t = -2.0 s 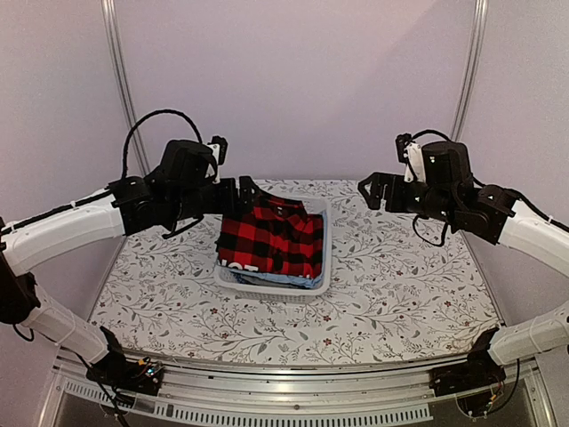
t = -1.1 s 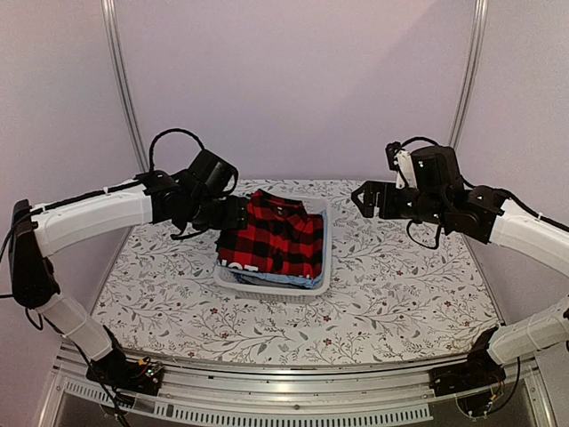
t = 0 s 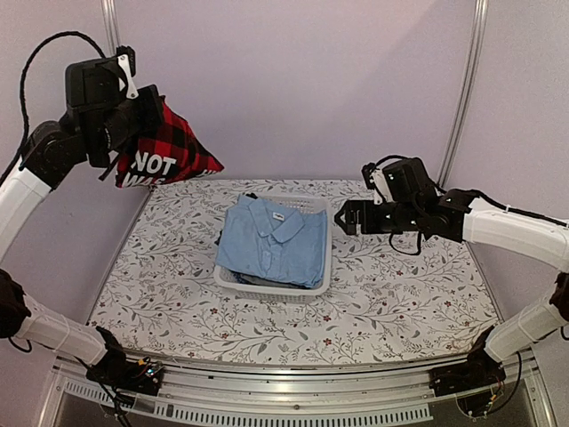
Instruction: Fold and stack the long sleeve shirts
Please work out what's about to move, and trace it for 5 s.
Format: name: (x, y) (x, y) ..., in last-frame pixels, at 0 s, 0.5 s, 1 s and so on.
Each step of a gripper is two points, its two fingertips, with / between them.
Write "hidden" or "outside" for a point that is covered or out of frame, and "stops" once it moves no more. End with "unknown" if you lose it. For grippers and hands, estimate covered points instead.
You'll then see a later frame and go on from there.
red and black plaid shirt: (163, 151) (191, 234) (185, 277) stops
white plastic laundry basket: (275, 250) (275, 250) (275, 250) (334, 253) (390, 256) (401, 258) (414, 262) (448, 272) (468, 274) stops
light blue collared shirt: (272, 243) (272, 243) (272, 243) (329, 247) (388, 248) (401, 252) (415, 256) (449, 267) (470, 270) stops
robot's left gripper: (157, 102)/(157, 102) (184, 187)/(196, 187) (195, 207)/(222, 205) (202, 210)/(228, 207) (206, 210)/(232, 207) (207, 210)/(234, 207) (207, 211)/(233, 208) (206, 217)/(232, 214) (202, 228)/(228, 225) (149, 254)/(175, 239) (139, 268)/(159, 251)
robot's right gripper: (334, 219)/(366, 219) (289, 230)/(312, 229) (296, 244)/(302, 244) (358, 248)/(363, 249) (413, 247)/(422, 250) (339, 193)/(353, 195) (325, 218)/(339, 219) (358, 249)/(374, 250) (378, 253)/(397, 257) (358, 247)/(381, 249) (336, 249)/(360, 249)

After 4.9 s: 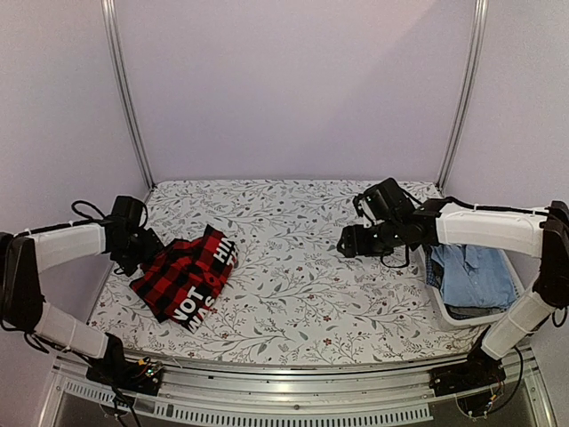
red and black plaid shirt: (185, 278) (185, 278) (206, 282) (230, 293) (234, 294) (246, 285) (277, 279) (279, 283) stops
robot's left gripper: (136, 266)/(158, 248) (160, 253)/(161, 253) (273, 247)/(277, 246) (235, 232)/(264, 228) (161, 262)/(188, 251) (185, 276)/(188, 275) (243, 313)/(249, 312) (243, 291)/(261, 288) (233, 268)/(259, 266) (250, 271)/(260, 271) (250, 290)/(251, 290)
robot's right gripper: (338, 248)/(361, 248) (334, 251)/(357, 250) (334, 244)/(358, 244) (317, 253)/(342, 251) (267, 299)/(290, 289) (309, 275)/(310, 275) (302, 189)/(312, 188) (295, 232)/(318, 225) (300, 263)/(321, 258) (304, 270)/(310, 269) (323, 252)/(323, 252)

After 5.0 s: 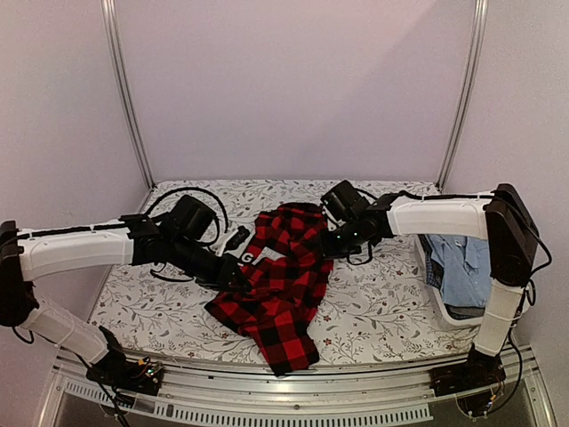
red and black plaid shirt: (277, 286) (290, 285) (295, 287) (295, 287) (293, 287) (293, 286) (297, 279) (307, 263) (301, 263) (289, 265) (287, 265)
robot's left gripper: (250, 290)/(251, 290) (233, 352)/(233, 352) (222, 348)/(236, 350) (231, 285)/(251, 286) (243, 283)/(262, 286) (252, 283)/(252, 283) (181, 166)/(181, 166) (147, 135)/(147, 135) (134, 125)/(135, 125) (130, 140)/(146, 134) (199, 188)/(221, 184)
robot's right gripper: (323, 252)/(323, 252) (367, 220)/(367, 220) (382, 218)/(382, 218) (383, 215)/(383, 215) (375, 213)/(375, 213) (374, 212)/(374, 212) (382, 181)/(382, 181) (403, 163)/(403, 163) (401, 166)/(401, 166) (368, 194)/(376, 193) (316, 258)/(335, 250)

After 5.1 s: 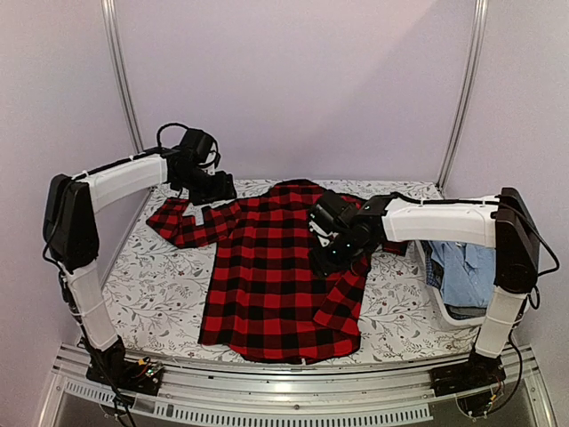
red and black plaid shirt: (287, 265) (287, 265) (282, 264) (275, 264) stops
robot's left gripper: (213, 200)/(234, 196) (225, 241)/(245, 235) (211, 250)/(229, 243) (201, 248)/(220, 240) (201, 248)/(219, 241) (198, 248)/(217, 241) (193, 246)/(212, 238) (202, 247)/(222, 240) (225, 283)/(246, 277) (215, 300)/(237, 294) (213, 299)/(235, 292)
robot's right gripper: (314, 270)/(334, 261) (308, 314)/(334, 302) (313, 320)/(335, 309) (313, 312)/(329, 305) (294, 320)/(309, 313) (303, 321)/(309, 318) (324, 318)/(326, 317) (304, 314)/(317, 309) (298, 325)/(312, 319) (301, 323)/(311, 319) (310, 319)/(310, 319)

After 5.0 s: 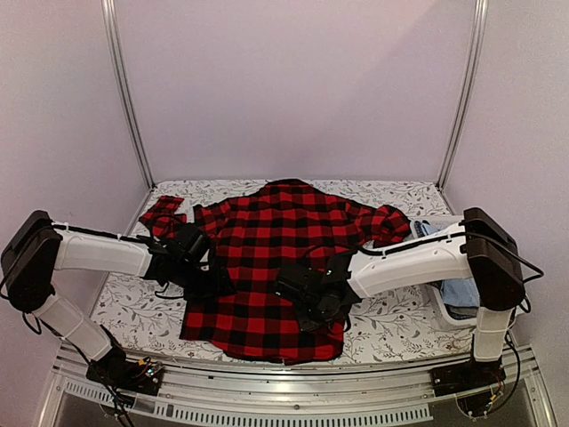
red and black plaid shirt: (275, 265) (276, 268) (279, 272) (275, 273) (269, 274) stops
robot's left gripper: (212, 298)/(234, 292) (208, 296)/(230, 289) (207, 295)/(229, 289) (194, 294)/(215, 284) (185, 296)/(206, 286) (193, 282)/(215, 273) (203, 263)/(225, 255) (207, 255)/(228, 246) (219, 259)/(239, 250) (250, 269)/(272, 263) (280, 276)/(305, 280)
robot's right gripper: (312, 318)/(312, 318) (361, 335)/(361, 335) (363, 345)/(384, 340) (355, 256)/(381, 258) (367, 245)/(390, 248) (377, 256)/(397, 260) (389, 242)/(390, 242) (321, 204)/(322, 204) (275, 245)/(290, 237) (299, 225)/(319, 219) (337, 203)/(361, 200)

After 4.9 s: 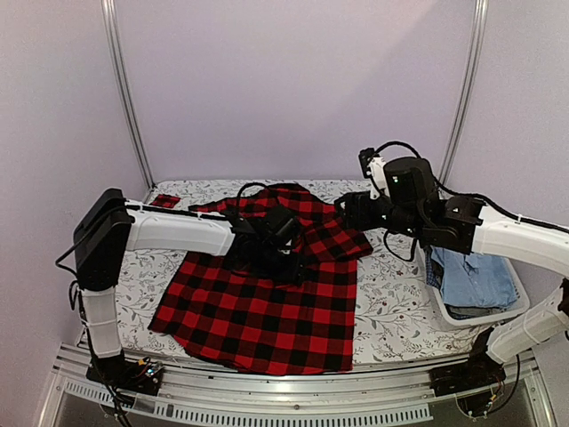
red and black plaid shirt: (265, 276) (265, 276) (265, 276) (264, 275) (271, 270) (277, 266) (277, 266) (277, 266) (277, 265) (274, 263) (267, 260)
robot's left gripper: (280, 274)/(305, 277) (284, 277)/(300, 282) (284, 265)/(285, 265) (262, 227)/(262, 227) (267, 222)/(268, 221) (271, 207)/(271, 207) (270, 199)/(271, 199) (272, 196)/(273, 196) (274, 187)/(274, 187) (263, 163)/(264, 163) (237, 163)/(237, 163)
robot's right gripper: (335, 204)/(358, 201) (344, 226)/(366, 224) (347, 250)/(354, 251) (344, 252)/(344, 252) (355, 235)/(355, 235) (357, 234)/(366, 235) (372, 280)/(384, 282) (387, 323)/(394, 324) (383, 328)/(385, 328) (371, 317)/(371, 317) (337, 320)/(337, 320)

